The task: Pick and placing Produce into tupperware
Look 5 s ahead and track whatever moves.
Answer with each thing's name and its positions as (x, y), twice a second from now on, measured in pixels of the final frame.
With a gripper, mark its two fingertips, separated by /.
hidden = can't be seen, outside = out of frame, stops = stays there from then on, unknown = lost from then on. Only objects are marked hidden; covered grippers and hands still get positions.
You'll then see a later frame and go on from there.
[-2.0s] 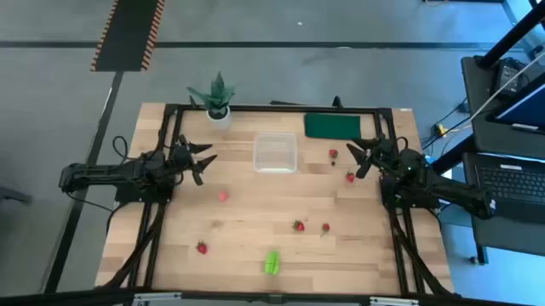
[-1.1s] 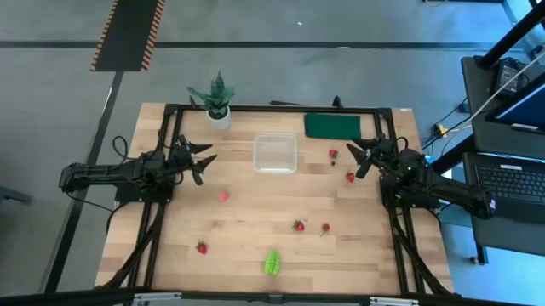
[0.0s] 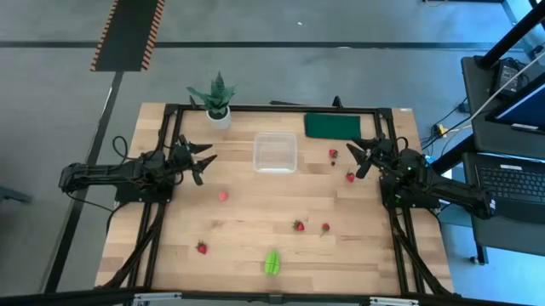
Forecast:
robot's right gripper: (347, 144)/(351, 137) (347, 144)/(351, 137) (347, 144)/(351, 138) (347, 146)/(352, 136) (345, 143)/(352, 134) (329, 142)/(338, 132) (329, 148)/(340, 141) (327, 155)/(337, 147) (327, 160)/(336, 152) (329, 158)/(334, 154) (322, 153)/(327, 148)

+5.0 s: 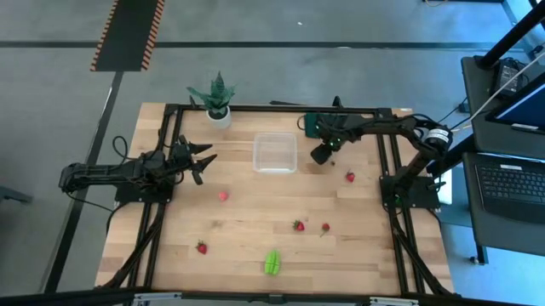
red strawberry: hidden (295, 128) (277, 144) hidden hidden (280, 157) stops
robot's right gripper: (322, 153)/(327, 148) (291, 133)/(294, 128) (275, 150)/(277, 144) (277, 161)/(279, 155) (276, 161)/(279, 154) (274, 146)/(277, 138) (307, 139)/(312, 131) (334, 167)/(336, 158) stops

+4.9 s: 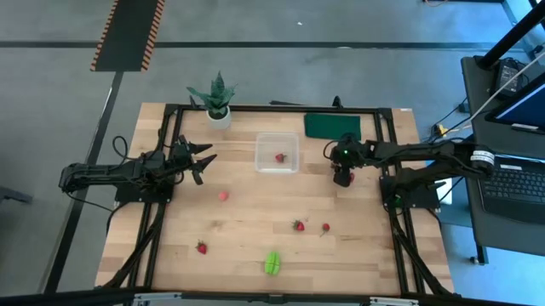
robot's right gripper: (331, 167)/(334, 158) (330, 168)/(332, 161) (332, 168)/(334, 163) (331, 167)/(333, 164) (321, 157)/(322, 154) (294, 126)/(295, 122) (277, 149)/(277, 145) (277, 157)/(278, 153) (277, 157)/(278, 153) (277, 157)/(278, 153) (282, 157)/(283, 154)

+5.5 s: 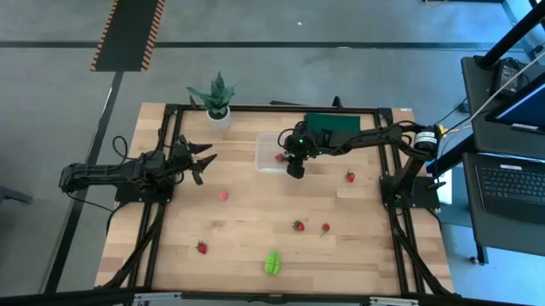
robot's right gripper: (283, 160)/(285, 153) (298, 138)/(300, 130) (339, 156)/(343, 150) (352, 173)/(365, 163) (344, 180)/(359, 172) (340, 179)/(354, 172) (345, 179)/(354, 174) (347, 179)/(353, 175) (343, 179)/(348, 176) (311, 151)/(315, 147) (282, 122)/(285, 115)

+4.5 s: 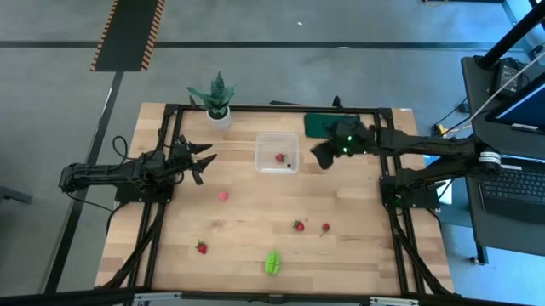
red strawberry: hidden hidden (276, 142) hidden (266, 156) stops
robot's right gripper: (311, 151)/(315, 147) (282, 122)/(285, 115) (272, 149)/(275, 142) (273, 157)/(276, 150) (273, 158)/(278, 148) (300, 161)/(302, 148) (327, 206)/(324, 192) (331, 230)/(323, 217) (328, 233)/(321, 220) (331, 233)/(324, 222) (329, 232)/(325, 224)

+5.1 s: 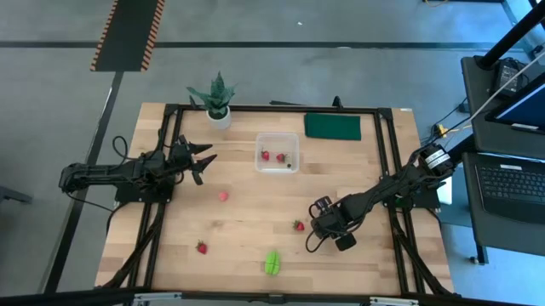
robot's right gripper: (329, 231)/(325, 224) (330, 229)/(326, 223) (306, 201)/(304, 194) (275, 145)/(276, 138) (280, 154)/(282, 148) (281, 160)/(283, 153) (283, 159)/(284, 149) (288, 187)/(287, 176) (289, 214)/(287, 201) (295, 226)/(293, 208) (299, 229)/(299, 212)

